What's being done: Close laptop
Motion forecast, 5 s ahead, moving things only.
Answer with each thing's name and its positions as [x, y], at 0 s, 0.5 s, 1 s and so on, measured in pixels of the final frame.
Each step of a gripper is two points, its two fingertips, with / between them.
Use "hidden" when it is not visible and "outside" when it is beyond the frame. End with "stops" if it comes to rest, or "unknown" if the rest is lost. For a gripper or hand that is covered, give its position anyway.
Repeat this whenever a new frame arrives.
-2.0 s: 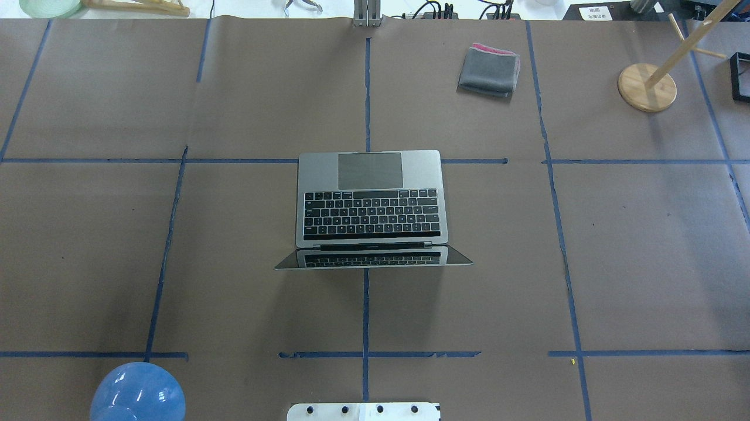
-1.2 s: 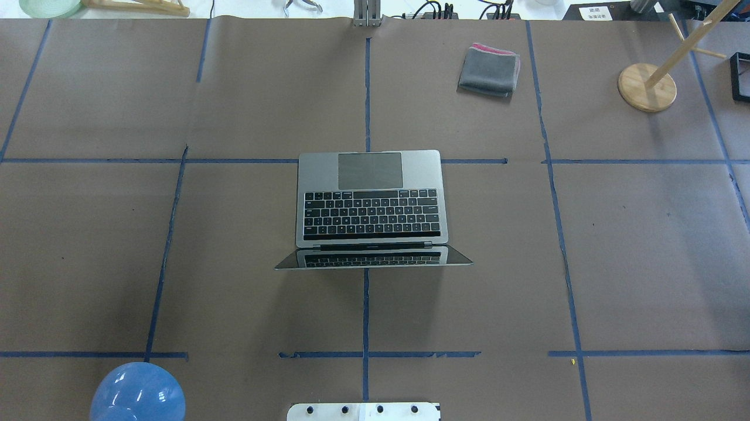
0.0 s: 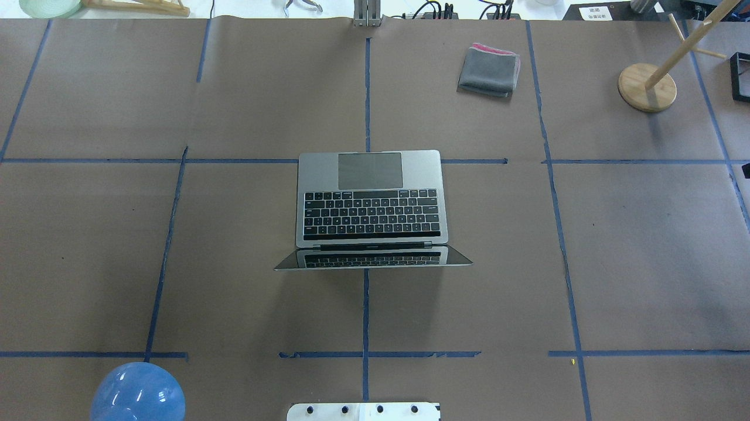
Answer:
robot's left gripper: outside [10, 186]/[57, 192] [93, 216]/[139, 221] [176, 254]/[198, 257] [220, 286]/[220, 286] [238, 297]/[239, 297] [267, 309]/[267, 309] [286, 301]/[286, 301] [294, 296]/[295, 296] [295, 295]/[295, 295] [293, 288]/[294, 288]
robot's right gripper: [747, 174]/outside [672, 182]/[711, 189] [603, 218]/[631, 224] [549, 264]/[569, 266] [526, 310]/[539, 309] [506, 325]/[506, 325] [471, 326]/[471, 326] [448, 313]/[448, 313] [453, 298]/[454, 298] [462, 282]/[462, 282] [463, 273]/[464, 274]

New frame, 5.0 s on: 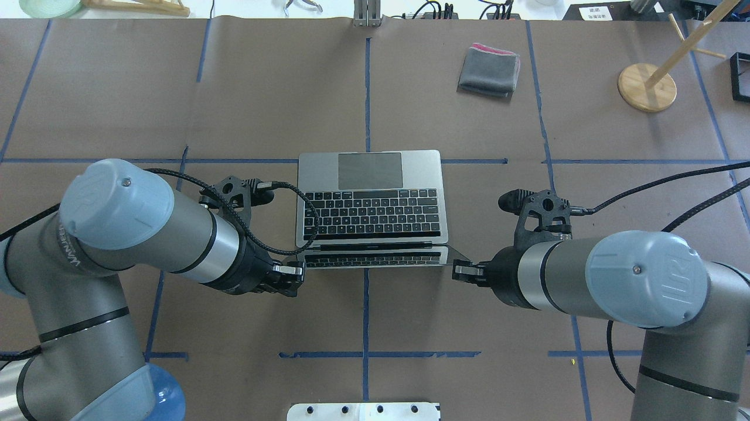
grey laptop: [373, 210] [372, 203] stops
robot's left gripper: [294, 290]/[294, 290] [288, 269]/[289, 269] [290, 245]/[290, 245] [293, 223]/[294, 223] [296, 201]/[296, 201] [298, 187]/[299, 187] [303, 178]/[303, 178] [304, 172]/[304, 172] [311, 168]/[312, 168] [306, 160]/[310, 159] [222, 140]/[258, 134]
robot's right gripper: [463, 275]/[464, 275] [456, 261]/[457, 261] [455, 247]/[455, 247] [451, 223]/[451, 223] [447, 196]/[447, 196] [446, 178]/[446, 178] [440, 165]/[441, 165] [435, 166]/[435, 166] [427, 165]/[427, 165] [427, 151]/[433, 152] [491, 136]/[525, 138]

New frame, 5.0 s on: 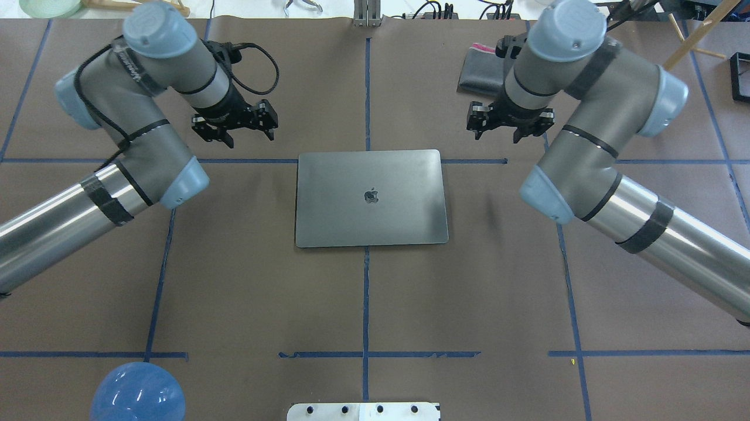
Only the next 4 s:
robot's left gripper: [234, 143]/[267, 137] [86, 112]/[129, 116] outside outside stops
robot's right gripper: [481, 137]/[514, 139] [619, 136]/[663, 129] outside outside outside outside stops

